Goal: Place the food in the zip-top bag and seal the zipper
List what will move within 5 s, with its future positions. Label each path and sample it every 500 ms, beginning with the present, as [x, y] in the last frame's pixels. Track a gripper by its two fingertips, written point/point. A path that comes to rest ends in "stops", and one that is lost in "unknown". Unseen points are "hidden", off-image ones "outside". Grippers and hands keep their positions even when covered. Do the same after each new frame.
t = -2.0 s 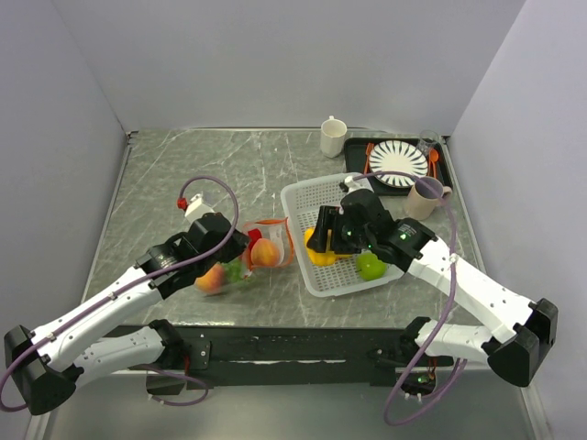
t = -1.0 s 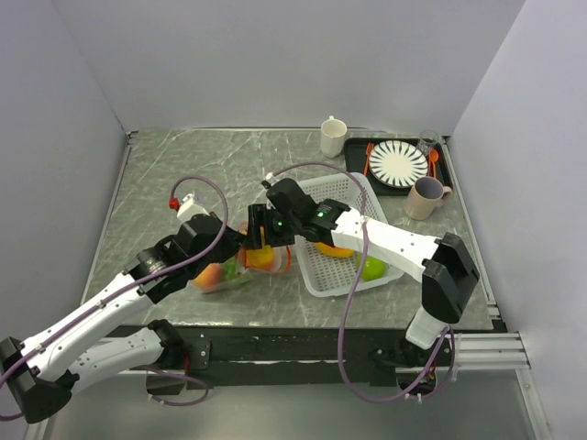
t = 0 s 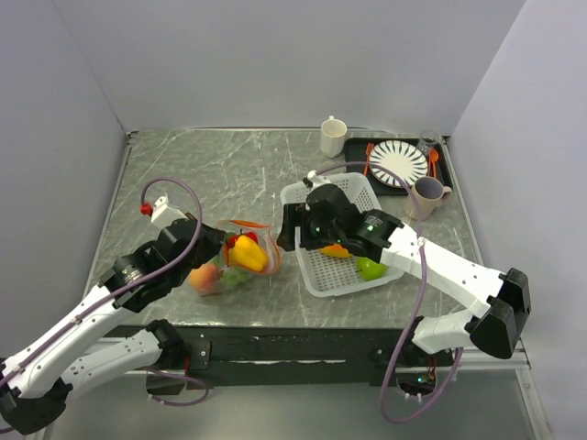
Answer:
clear zip-top bag with orange zipper: [235, 258] [235, 257] [237, 254] [238, 244] [227, 260] [232, 262] stops
yellow bell pepper: [249, 254] [250, 251] [247, 247] [229, 249] [207, 264] [214, 265] stops
green apple: [371, 266] [371, 266] [371, 266] [371, 266] [371, 266] [371, 266] [370, 266] [369, 266] [364, 263] [356, 254] [352, 250]
peach: [205, 278] [205, 278] [213, 277] [239, 276] [198, 290] [201, 289] [203, 289] stops
peach: hidden hidden hidden [247, 241] [234, 266] [243, 267] stops
red bell pepper: [243, 243] [242, 243] [242, 240] [250, 224] [231, 246] [238, 246] stops
green grape bunch: [232, 276] [232, 275] [236, 271] [255, 262] [222, 285] [226, 285] [229, 284] stops
robot's left gripper: [223, 233]/[223, 232] [225, 232]/[225, 231] [224, 232]/[224, 232] [200, 230]/[200, 230] [209, 242]/[210, 241] [226, 237]/[226, 237] [229, 238]/[229, 237] stops
robot's right gripper: [279, 241]/[304, 238] [276, 252]/[295, 251] [278, 256]/[278, 256] [260, 222]/[260, 222] [262, 240]/[280, 236] [338, 228]/[369, 229] [356, 260]/[388, 261] [356, 266]/[383, 266] [352, 264]/[379, 265] [344, 250]/[369, 253] [342, 249]/[368, 252]

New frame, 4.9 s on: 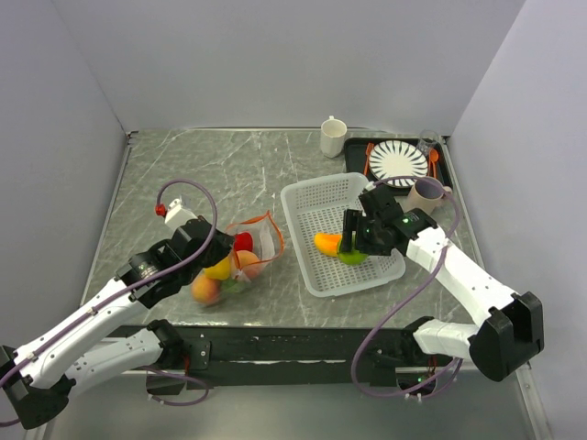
clear zip-top bag with orange zipper: [235, 261] [235, 261] [235, 261] [235, 261] [235, 261] [236, 261] [238, 261] [243, 260] [250, 257] [249, 249] [236, 246]
yellow bell pepper: [217, 265] [217, 265] [217, 265] [217, 265] [218, 265] [219, 265] [220, 264] [225, 263] [231, 259] [229, 249] [216, 247]
green apple: [352, 250] [348, 247] [343, 243] [338, 240] [332, 239] [309, 240] [271, 244] [266, 243] [276, 239] [274, 234] [261, 233]
peach: [205, 289] [205, 289] [205, 289] [205, 289] [206, 289] [206, 289] [208, 288] [213, 286] [219, 282] [217, 271] [200, 269]
peach: [247, 265] [247, 265] [247, 265] [247, 265] [247, 265] [249, 265] [251, 265] [255, 264] [261, 262] [259, 257] [244, 256]
red bell pepper: [241, 244] [241, 244] [241, 244] [241, 244] [241, 244] [243, 245] hidden hidden [256, 242] [253, 236] [239, 234]
green grape bunch: [231, 283] [231, 283] [231, 283] [231, 283] [231, 283] [232, 283] [233, 283] [237, 283] [242, 281] [239, 274] [224, 272]
robot's left gripper: [232, 238]/[232, 238] [232, 238]/[233, 238] [233, 238]/[233, 238] [233, 239]/[233, 238] [233, 239]/[233, 238] [237, 239]/[237, 239] [239, 240]/[239, 240] [241, 236]/[242, 236] [247, 236]/[247, 236] [239, 220]/[239, 220] [226, 217]/[226, 217]
robot's right gripper: [342, 249]/[368, 252] [339, 248]/[364, 250] [332, 248]/[357, 250] [329, 241]/[353, 242] [326, 240]/[350, 241] [307, 241]/[329, 240] [251, 241]/[273, 238] [270, 240]/[299, 233] [326, 226]/[360, 218] [351, 226]/[385, 224] [320, 232]/[350, 231]

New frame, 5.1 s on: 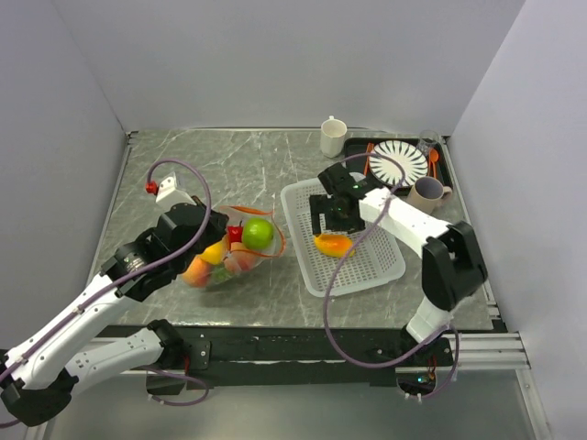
clear zip-top bag with orange zipper: [233, 247] [236, 248] [238, 251] [245, 252] [243, 254] [243, 254] [241, 254] [235, 255] [244, 259] [239, 258] [235, 260]
yellow bell pepper: [213, 248] [215, 248] [221, 249] [229, 248] [226, 253] [226, 254] [224, 253] [219, 253] [230, 260] [224, 259] [216, 262]
green apple: [258, 234] [261, 237] [262, 239] [269, 240] [267, 243] [268, 245] [268, 244] [262, 239] [263, 234] [260, 235] [260, 244]
orange-yellow mango: [335, 245] [342, 256] [345, 259] [343, 254] [326, 246] [284, 253] [254, 245] [246, 242] [242, 236] [239, 238] [234, 247]
peach: [195, 271] [203, 268] [207, 272] [216, 272] [211, 273] [211, 273] [208, 272] [204, 275] [234, 288] [223, 286] [206, 288]
peach: [240, 258] [243, 259] [245, 263] [252, 263] [251, 264] [252, 265] [250, 265] [245, 262] [262, 256] [256, 259] [244, 271]
red bell pepper: [236, 236] [240, 236] [243, 239] [251, 239] [247, 240] [249, 241] hidden hidden hidden hidden hidden
green grape bunch: [220, 274] [225, 272] [227, 276] [236, 275] [234, 276] [235, 276] [232, 276] [228, 276] [254, 278] [245, 278] [228, 286]
robot's left gripper: [225, 216]/[226, 216] [226, 219]/[226, 219] [228, 224]/[228, 224] [233, 226]/[233, 226] [235, 231]/[236, 230] [239, 232]/[239, 231] [241, 232]/[242, 231] [234, 228]/[234, 227] [233, 233]/[234, 233] [227, 232]/[227, 231] [223, 233]/[224, 233]
robot's right gripper: [318, 234]/[348, 232] [322, 252]/[349, 246] [328, 246]/[358, 241] [335, 261]/[349, 259] [314, 245]/[333, 244] [273, 257]/[290, 253] [242, 255]/[260, 251] [235, 245]/[253, 241] [231, 241]/[249, 238] [239, 242]/[268, 236] [285, 237]/[307, 235]

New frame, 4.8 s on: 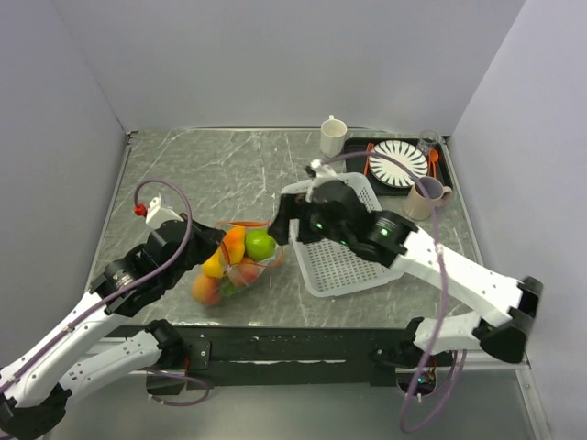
clear zip-top bag with orange zipper: [235, 260] [235, 260] [237, 259] [241, 257] [243, 255] [245, 253] stops
yellow bell pepper: [216, 262] [216, 262] [219, 261] [224, 255] stops
orange-yellow mango: [234, 247] [235, 247] [236, 247] [239, 248] [241, 248] [243, 248] [246, 248] stops
peach: [206, 289] [206, 287] [208, 286] [218, 285] [222, 285] [224, 286] [225, 285] hidden hidden hidden hidden
peach: [244, 271] [244, 271] [246, 270] [256, 266] stops
green grape bunch: [228, 286] [228, 285] [230, 284] [237, 281] [240, 280] hidden hidden hidden hidden hidden hidden
robot's left gripper: [222, 232]/[223, 232] [225, 236]/[225, 235] [230, 238]/[230, 237] [244, 250]/[244, 249] [249, 256]/[266, 243] [236, 272]/[246, 255] [246, 287]/[247, 269] [255, 287]/[256, 274] [258, 279]/[258, 278] stops
robot's right gripper: [269, 229]/[299, 225] [279, 249]/[295, 247] [278, 251]/[278, 251] [272, 236]/[272, 236] [277, 234]/[277, 234] [278, 234]/[278, 234] [282, 233]/[282, 233] [281, 234]/[281, 234] [283, 240]/[283, 240] [278, 236]/[293, 237] [286, 242]/[304, 245]

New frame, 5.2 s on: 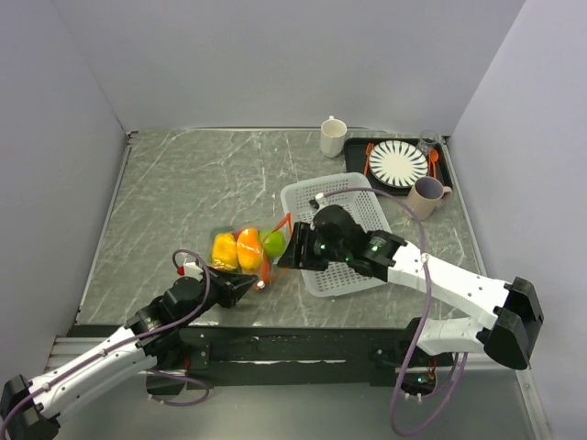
green apple: [271, 243] [272, 243] [272, 243] [272, 243] [272, 243] [272, 243] [272, 243] [271, 243] [269, 242] [269, 240] [274, 228]
orange-yellow mango: [249, 249] [249, 249] [248, 249] [247, 249] [247, 249] [247, 249] [247, 249] [245, 248] [243, 246] [244, 245] [252, 237]
peach: hidden hidden hidden hidden [216, 277] [216, 277] [216, 277] [216, 277] [215, 277] [216, 277] [228, 275]
robot's left gripper: [256, 276]/[256, 276] [254, 275]/[254, 275] [253, 274]/[253, 274] [252, 274]/[252, 274] [251, 274]/[251, 274] [251, 274]/[251, 274] [251, 274]/[251, 274] [251, 274]/[251, 274] [249, 275]/[249, 274] [244, 276]/[244, 276] [231, 279]/[231, 279]
robot's right gripper: [279, 262]/[293, 264] [252, 282]/[263, 284] [249, 284]/[258, 287] [249, 283]/[259, 285] [252, 282]/[262, 284] [254, 275]/[262, 277] [253, 279]/[259, 281] [255, 280]/[255, 280] [260, 271]/[260, 271] [266, 260]/[266, 260] [277, 236]/[277, 236]

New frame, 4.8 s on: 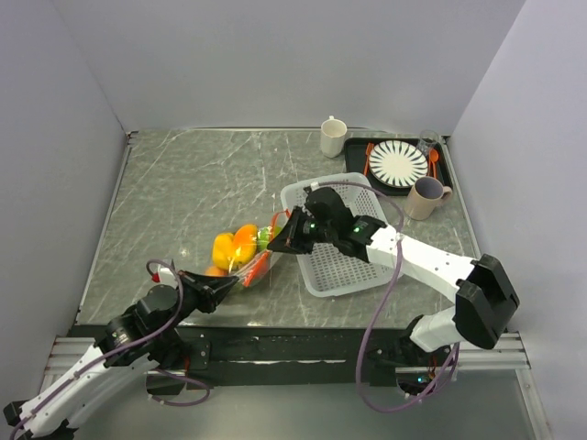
clear zip-top bag with orange zipper: [247, 251] [267, 234] [262, 242] [259, 245] [257, 243] [256, 242] [257, 243] [256, 247] [253, 248] stops
yellow bell pepper: [224, 251] [252, 239] [243, 243] [238, 244] [236, 243] [235, 242] [235, 243] [236, 243] [235, 242] [229, 240] [228, 239]
green apple: [271, 238] [282, 207] [279, 218] [277, 223] [275, 222] [273, 222] [275, 224] [277, 228] [278, 232] [272, 232] [274, 236]
orange-yellow mango: [245, 244] [268, 223] [259, 231] [253, 234] [251, 233] [249, 232] [250, 233] [252, 236] [252, 236] [245, 235] [247, 238]
peach: [216, 278] [254, 270] [246, 276] [239, 277] [233, 275] [229, 273] [230, 272] [230, 270] [225, 267] [217, 264] [214, 261]
peach: [256, 268] [283, 244] [274, 254] [269, 258] [266, 255] [265, 254] [263, 257] [261, 261] [257, 263] [250, 263] [249, 265]
green grape bunch: hidden [273, 262] [266, 271] [261, 275] [257, 272] [255, 270] [254, 272] [251, 274] [247, 274] [241, 272] hidden
robot's left gripper: [236, 277]/[236, 277] [225, 285]/[225, 284] [255, 268]/[261, 250] [254, 268]/[258, 247] [259, 281]/[261, 257] [257, 289]/[262, 263] [250, 276]/[251, 254] [248, 262]/[248, 262] [242, 265]/[242, 265] [233, 270]/[233, 269] [237, 273]/[241, 258]
robot's right gripper: [271, 246]/[271, 246] [294, 216]/[294, 216] [274, 240]/[274, 240] [274, 239]/[274, 239] [272, 234]/[272, 234] [271, 233]/[271, 233] [269, 236]/[269, 236] [270, 242]/[270, 242] [281, 236]/[281, 236] [295, 219]/[295, 219] [307, 194]/[319, 200]

